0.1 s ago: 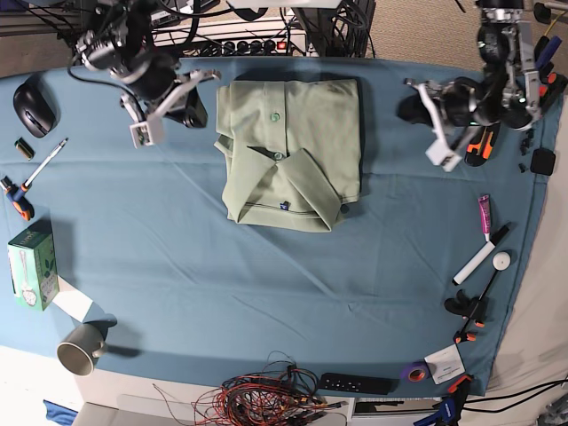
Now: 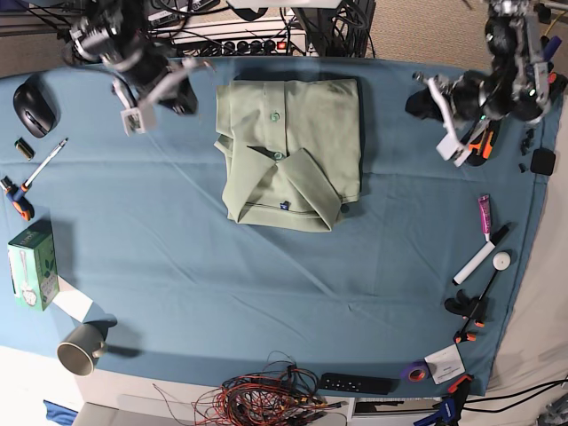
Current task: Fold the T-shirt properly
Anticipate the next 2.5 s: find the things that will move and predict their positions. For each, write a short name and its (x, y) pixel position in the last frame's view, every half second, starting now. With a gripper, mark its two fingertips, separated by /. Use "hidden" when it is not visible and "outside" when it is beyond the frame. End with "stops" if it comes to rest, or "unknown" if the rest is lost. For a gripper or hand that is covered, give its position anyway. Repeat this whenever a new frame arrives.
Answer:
robot's left gripper: (410, 114)/(410, 114) (409, 36)/(409, 35) (424, 19)/(424, 19) (431, 35)/(430, 35) (413, 19)/(411, 18) (413, 56)/(409, 54)
robot's right gripper: (196, 103)/(196, 103) (178, 25)/(177, 25) (191, 4)/(190, 4) (197, 7)/(197, 7) (170, 18)/(170, 18) (160, 23)/(160, 23)

